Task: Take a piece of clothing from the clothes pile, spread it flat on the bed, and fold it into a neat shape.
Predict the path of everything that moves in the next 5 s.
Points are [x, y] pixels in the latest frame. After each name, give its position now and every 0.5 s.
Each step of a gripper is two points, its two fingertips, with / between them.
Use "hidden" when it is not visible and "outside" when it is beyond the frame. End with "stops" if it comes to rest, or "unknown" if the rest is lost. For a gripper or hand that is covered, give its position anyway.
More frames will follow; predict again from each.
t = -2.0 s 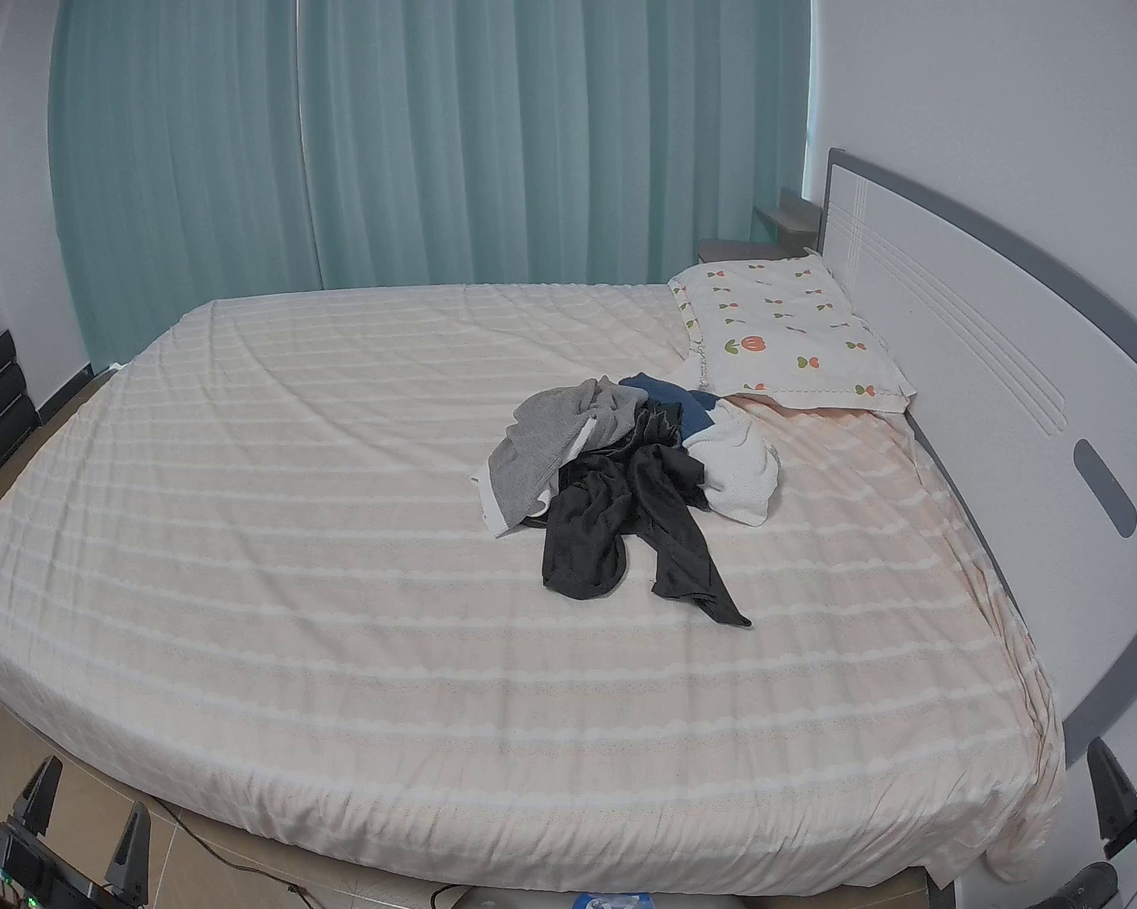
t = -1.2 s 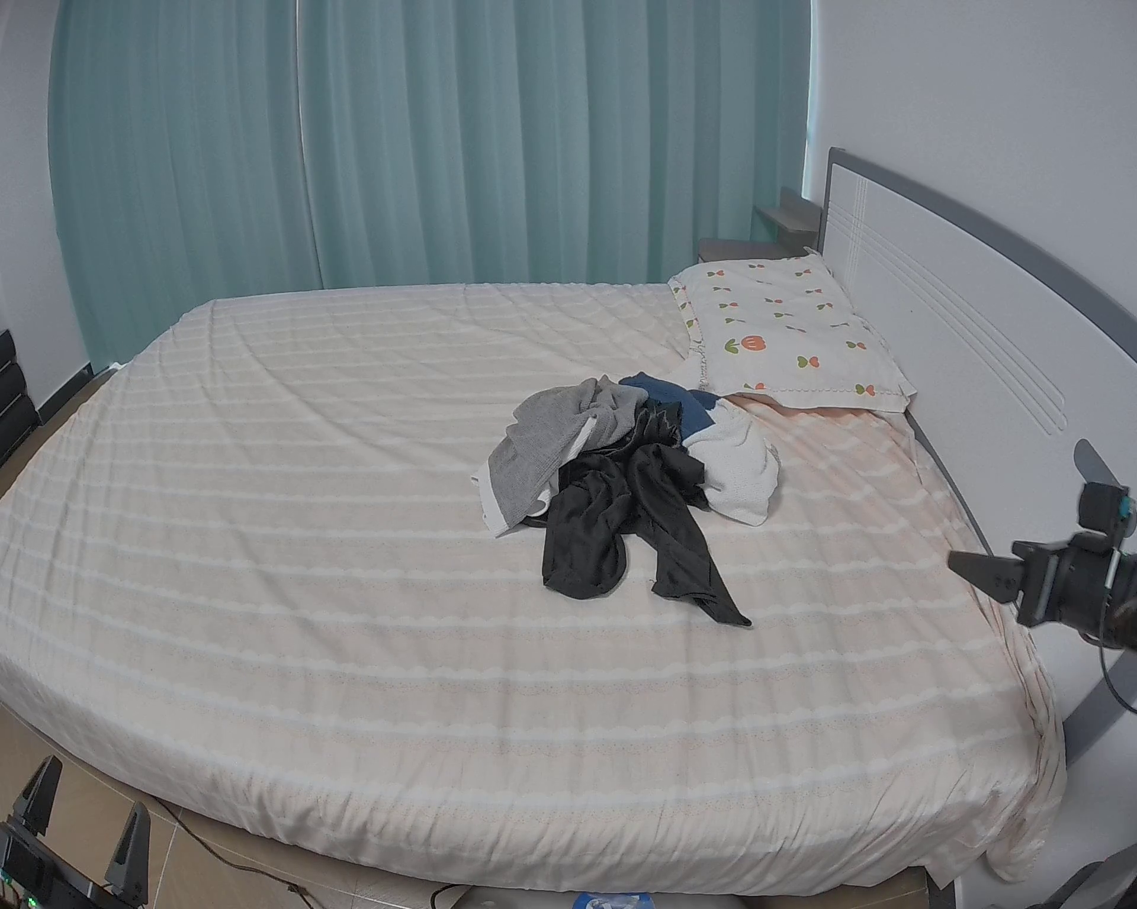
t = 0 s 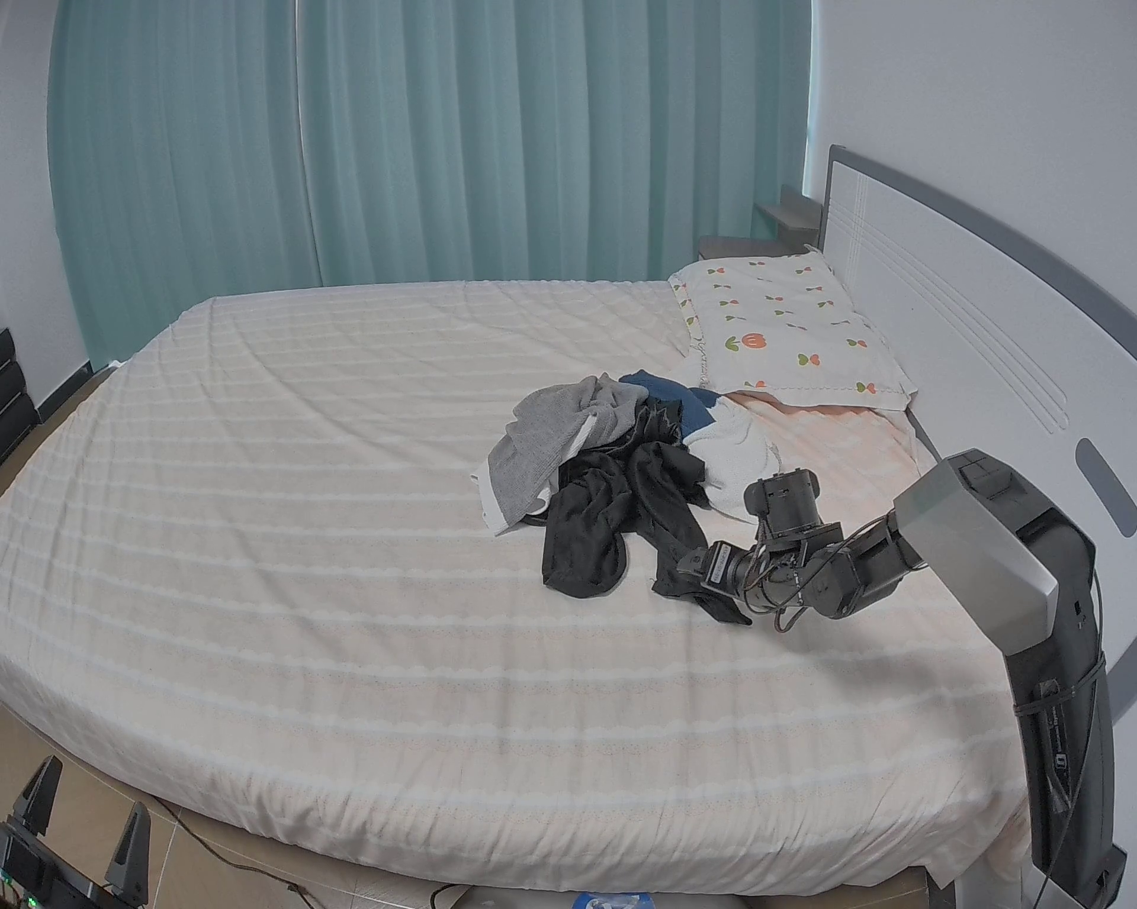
black T-shirt: [629, 524] [629, 524] [634, 528] [639, 532] [646, 544] [647, 555] [648, 561] [651, 562] [665, 556] [685, 549] [700, 543]
robot's left gripper: [57, 758]/[139, 804] [57, 758]/[139, 804] [58, 758]/[139, 804] [60, 757]/[144, 808] [13, 660]/[84, 722] [188, 625]/[271, 679] [386, 623]/[479, 653] [502, 606]/[587, 621] [537, 591]/[615, 602] [532, 577]/[607, 581] [532, 577]/[582, 574]
robot's right gripper: [686, 560]/[748, 586] [694, 583]/[711, 590] [706, 583]/[710, 586] [732, 572]/[736, 575] [743, 544]/[747, 546] [737, 518]/[741, 519] [731, 532]/[735, 533] [726, 538]/[730, 540] [747, 490]/[750, 491] [784, 430]/[787, 433] [803, 407]/[805, 410]

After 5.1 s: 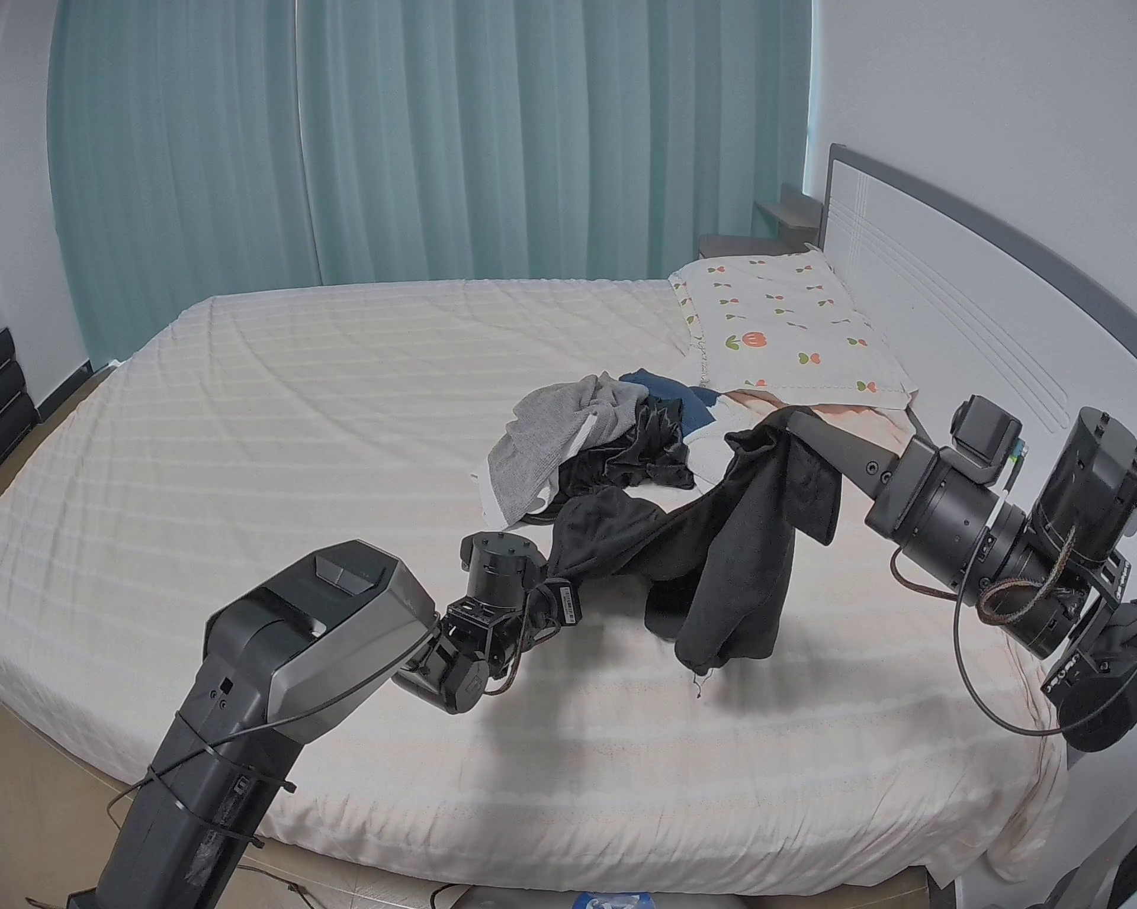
black T-shirt: [704, 541] [680, 573] [656, 602] [650, 608] [644, 611] [643, 605] [653, 595] [664, 585] [670, 588] stops
robot's left gripper: [544, 579]/[566, 577] [526, 567]/[531, 566] [465, 558]/[470, 555] [461, 589]/[466, 587] [464, 595]/[469, 593] [454, 588]/[459, 585] [437, 566]/[442, 563] [409, 555]/[413, 552] [396, 556]/[401, 552] stops
robot's right gripper: [802, 414]/[805, 416] [782, 462]/[785, 464] [782, 480]/[786, 482] [773, 514]/[777, 517] [775, 524]/[779, 527] [784, 517]/[788, 519] [802, 487]/[806, 490] [811, 451]/[815, 453] [808, 458]/[812, 460] stops

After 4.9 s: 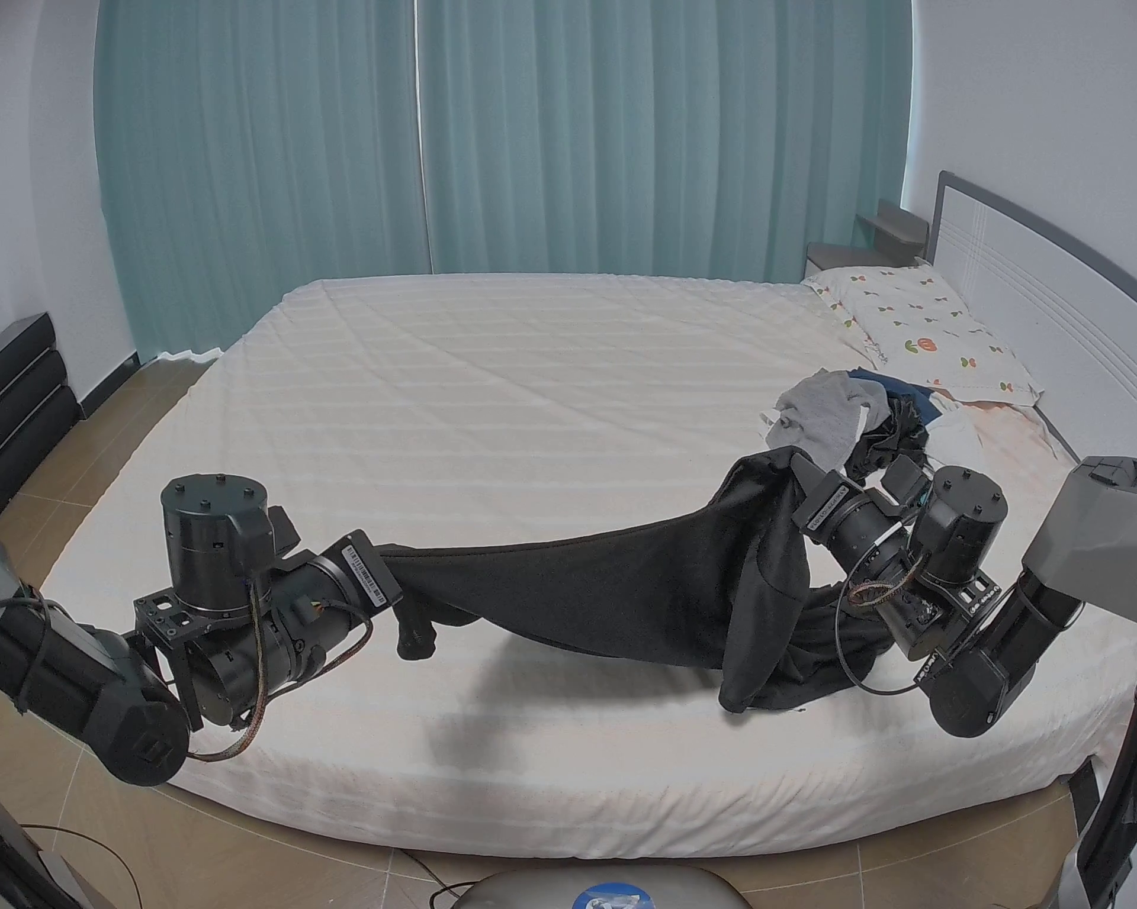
black T-shirt: [672, 591] [673, 596] [684, 607] [673, 589] [651, 521] [636, 452] [620, 496] [610, 553] [604, 599] [601, 624] [599, 636]
robot's left gripper: [391, 556]/[396, 553] [400, 564]/[406, 560] [406, 568]/[411, 565] [390, 597]/[395, 594] [344, 489]/[349, 484] [340, 349]/[344, 342] [395, 373]/[398, 368] [437, 416]/[441, 412] [449, 455]/[454, 450] [417, 503]/[465, 450] [396, 546]/[449, 495]
robot's right gripper: [802, 456]/[806, 459] [800, 458]/[804, 461] [833, 473]/[837, 475] [879, 461]/[883, 464] [958, 329]/[961, 333] [953, 147]/[956, 152] [886, 234]/[889, 237] [844, 331]/[847, 333] [816, 389]/[821, 393] [775, 452]/[833, 481] [785, 516]/[842, 544]

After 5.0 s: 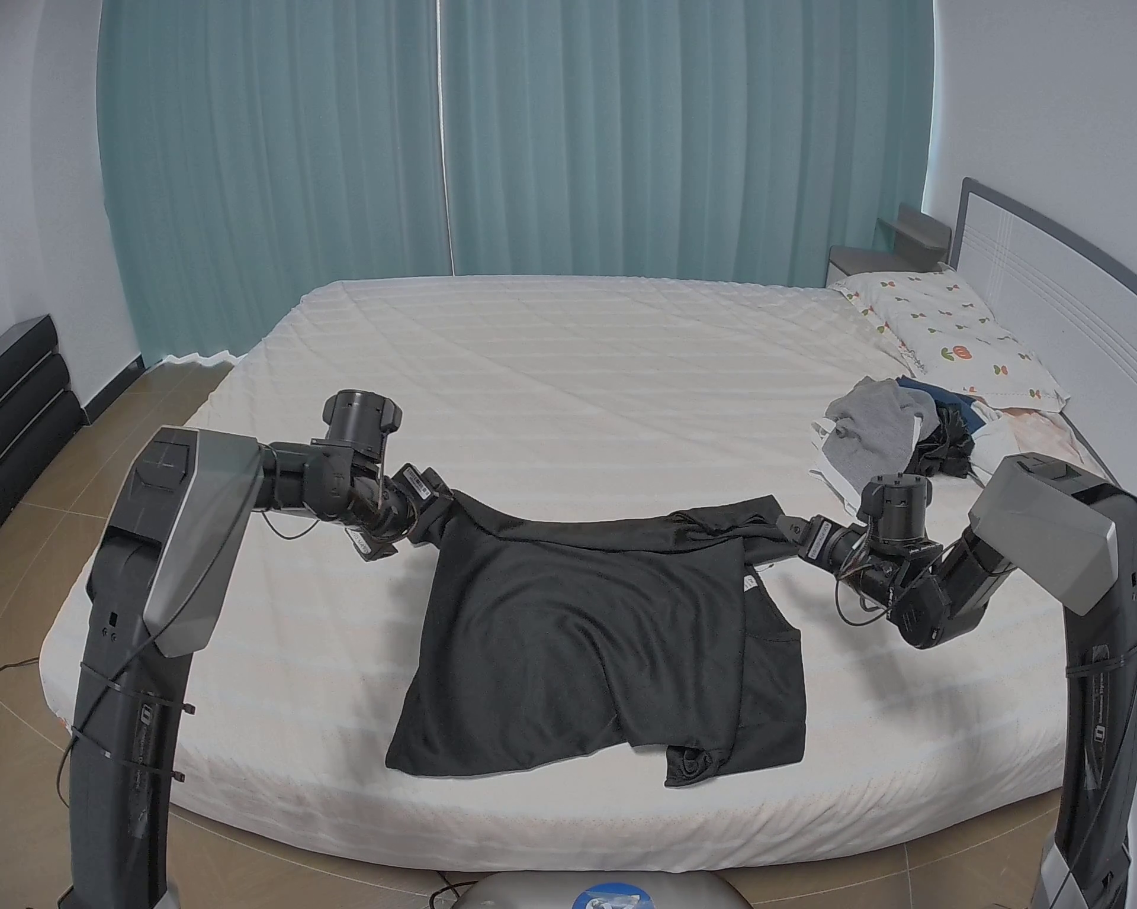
black T-shirt: [599, 636] [599, 636] [599, 636] [599, 636] [599, 636] [599, 636] [614, 639] [627, 639] [627, 639] [621, 631] [617, 621]
robot's left gripper: [396, 546]/[449, 495] [377, 559]/[430, 502] [357, 619]/[410, 561] [368, 655]/[409, 584] [373, 686]/[415, 617] [373, 691]/[415, 623] [374, 711]/[423, 650] [382, 746]/[447, 700] [399, 742]/[449, 713] [368, 693]/[372, 691] [339, 654]/[341, 651]
robot's right gripper: [785, 516]/[842, 544] [788, 570]/[841, 601] [798, 617]/[848, 652] [784, 660]/[831, 698] [759, 677]/[812, 709] [785, 702]/[790, 704] [859, 706]/[861, 707] [897, 690]/[900, 691] [895, 692]/[897, 692] [890, 681]/[892, 682] [868, 636]/[870, 637]

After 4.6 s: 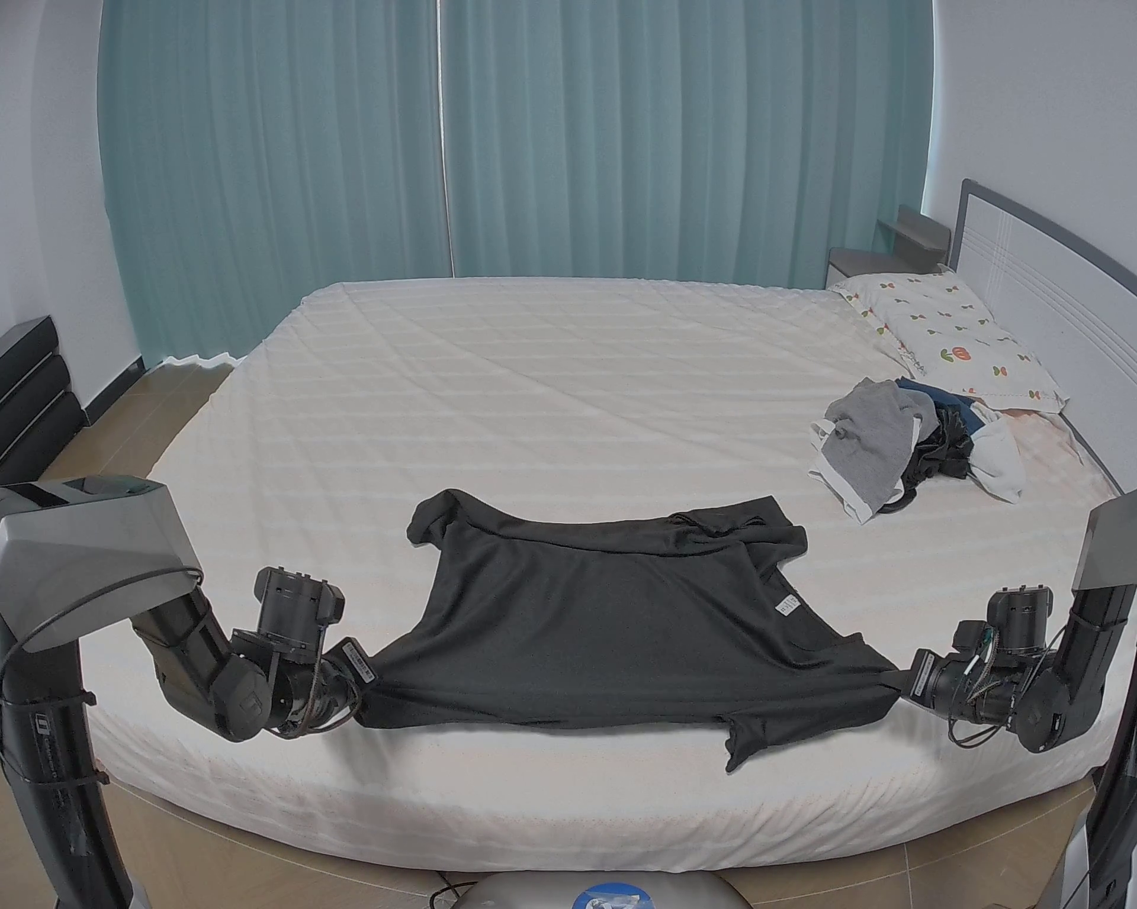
black T-shirt: [620, 628] [616, 619] [612, 610] [609, 612] [609, 612] [609, 612] [609, 614] [615, 631] [622, 662] [622, 672] [621, 673]
robot's left gripper: [356, 683]/[359, 681] [341, 651]/[344, 648] [347, 652]/[349, 649] [347, 655]/[350, 652] [348, 656]/[350, 653] [348, 656]/[350, 653] [348, 662]/[350, 659] [346, 709]/[349, 707] [346, 788]/[350, 788] [338, 784]/[346, 782] [305, 760]/[378, 732]
robot's right gripper: [887, 673]/[889, 674] [864, 623]/[866, 625] [857, 591]/[859, 593] [835, 579]/[864, 609] [818, 631]/[859, 659] [778, 658]/[824, 679] [801, 687]/[804, 688] [851, 715]/[854, 716] [871, 790]/[874, 790] [862, 796]/[880, 791] [849, 728]/[899, 732]

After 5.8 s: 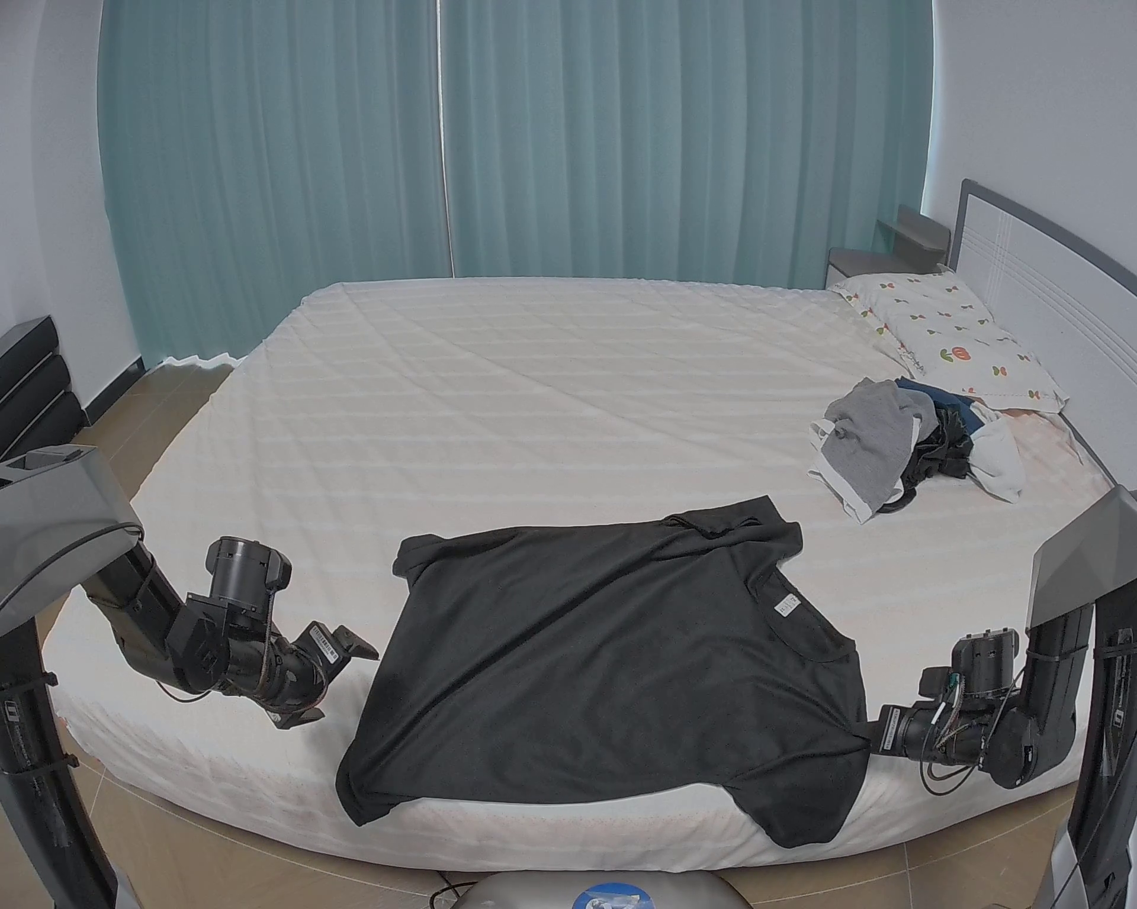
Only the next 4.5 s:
black T-shirt: [620, 673] [620, 673] [620, 673] [620, 691] [620, 708] [620, 708] [620, 707] [611, 703] stops
robot's left gripper: [323, 710]/[375, 654] [324, 710]/[376, 655] [329, 647]/[372, 581] [352, 629]/[389, 559] [363, 603]/[400, 537] [380, 592]/[424, 538] [394, 596]/[430, 558] [376, 526]/[379, 523] [363, 556]/[395, 512] [377, 574]/[403, 509]
robot's right gripper: [857, 723]/[860, 724] [870, 750]/[875, 750] [856, 701]/[904, 718] [860, 674]/[904, 697] [858, 675]/[903, 698] [862, 670]/[906, 693] [858, 672]/[902, 695] [858, 670]/[902, 693] [858, 643]/[900, 670] [816, 563]/[863, 596]

